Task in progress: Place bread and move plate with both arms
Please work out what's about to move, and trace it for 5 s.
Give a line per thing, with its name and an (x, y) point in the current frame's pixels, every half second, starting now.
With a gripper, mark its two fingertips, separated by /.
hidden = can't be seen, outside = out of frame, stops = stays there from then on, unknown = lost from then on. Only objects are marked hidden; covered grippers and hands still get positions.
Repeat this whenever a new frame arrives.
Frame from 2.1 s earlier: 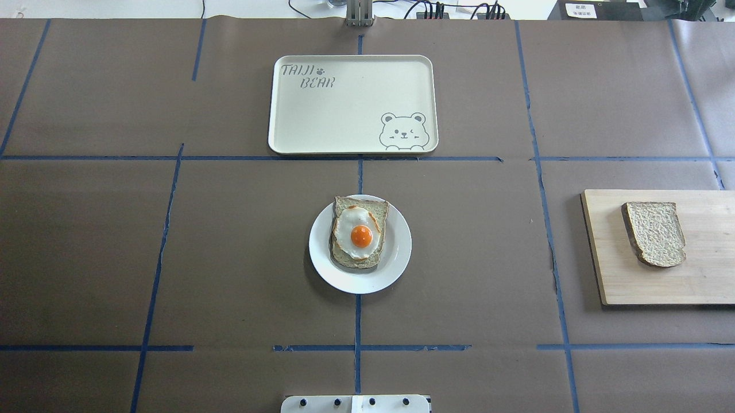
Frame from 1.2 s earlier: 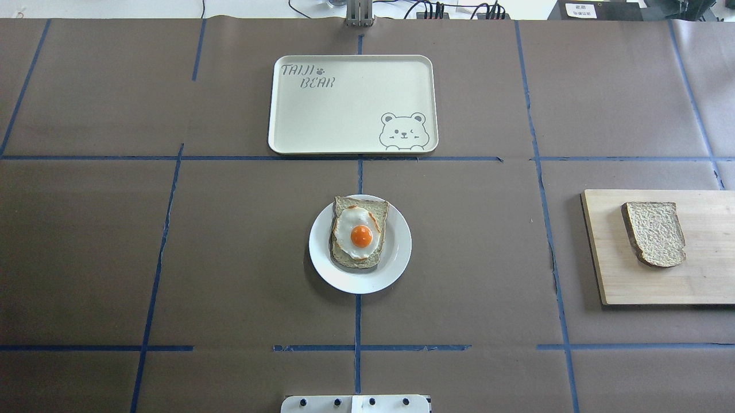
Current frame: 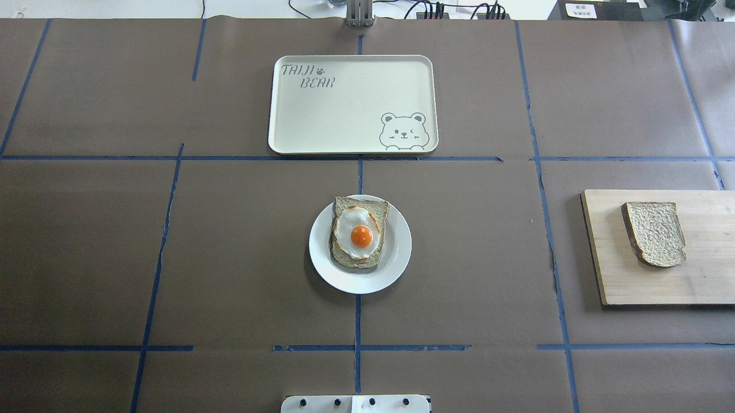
bread slice: (655, 233) (655, 233) (655, 233) (655, 233) (655, 233) (655, 233) (655, 233) (653, 234) (650, 235) (631, 220) (604, 198)
robot's right gripper: outside (703, 197)/outside (676, 213)/(708, 212) (666, 220)/(697, 218) (665, 227)/(692, 225) (661, 225)/(682, 223) (661, 224)/(679, 223) (661, 225)/(674, 224) (662, 226)/(671, 225) (665, 224)/(667, 224) (656, 210)/(657, 210)

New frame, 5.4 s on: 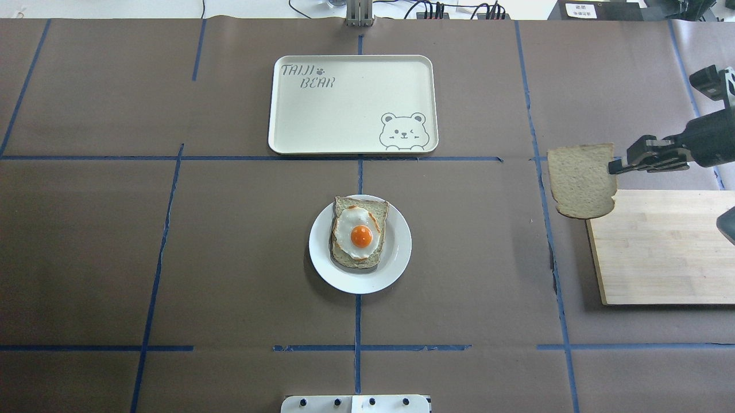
bread slice: (582, 180) (499, 192) (416, 204) (351, 217) (350, 231) stops
robot's right gripper: (608, 169)/(609, 169) (487, 159)/(488, 159) (389, 187)/(390, 187) (370, 213)/(372, 213) (371, 228)/(372, 228) (374, 233)/(375, 233) (374, 228)/(375, 228) (375, 226)/(376, 226) (366, 223)/(387, 227) (406, 178)/(447, 187) (495, 152)/(540, 149)

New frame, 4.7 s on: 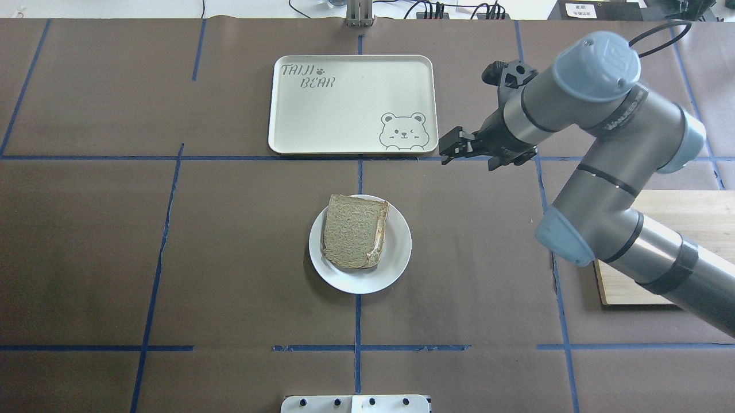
robot's left gripper: outside outside (23, 145)/(65, 153) (132, 188)/(169, 185) (235, 226)/(268, 214) (288, 236)/(313, 220) (304, 247)/(327, 232) (312, 251)/(332, 239) (320, 248)/(328, 243) stops
robot's right gripper: (440, 162)/(483, 168) (544, 149)/(590, 140) (700, 155)/outside outside stops

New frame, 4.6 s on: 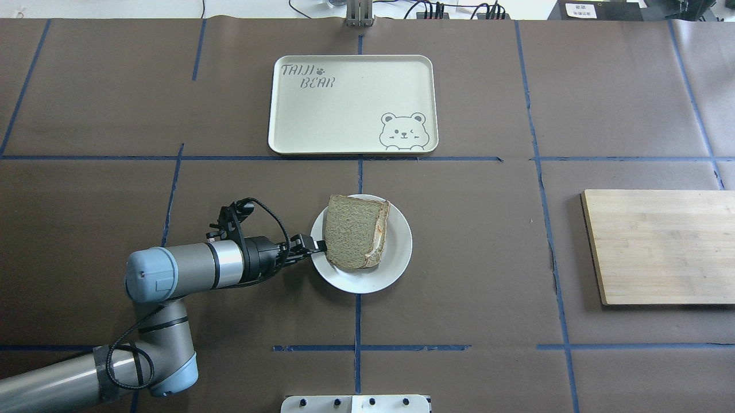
bread slice: (353, 231) (355, 230) (359, 227) (363, 225) (354, 170) (345, 117) (340, 78) (344, 79) (343, 83) stops
white round plate: (361, 243) (362, 243) (365, 242) (370, 239) (363, 183) (356, 127) (350, 87) (352, 87) (350, 91) stops
bread slice with fried egg: (359, 233) (360, 232) (363, 230) (367, 227) (359, 173) (350, 119) (344, 80) (347, 81) (346, 85) stops
robot's left gripper: (323, 247)/(328, 244) (325, 246)/(327, 245) (330, 244)/(331, 243) (335, 237)/(335, 236) (332, 201)/(332, 200) (324, 134)/(324, 133) (323, 99)/(324, 98) (327, 97)/(328, 95) (321, 105)/(328, 90) (289, 102)/(301, 74) (221, 91)/(243, 66)

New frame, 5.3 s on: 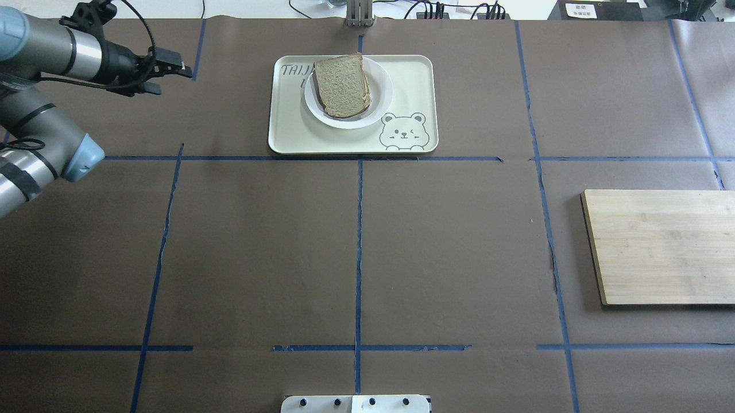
robot's left gripper: (165, 86)/(194, 70) (41, 85)/(79, 92) outside outside outside outside outside stops

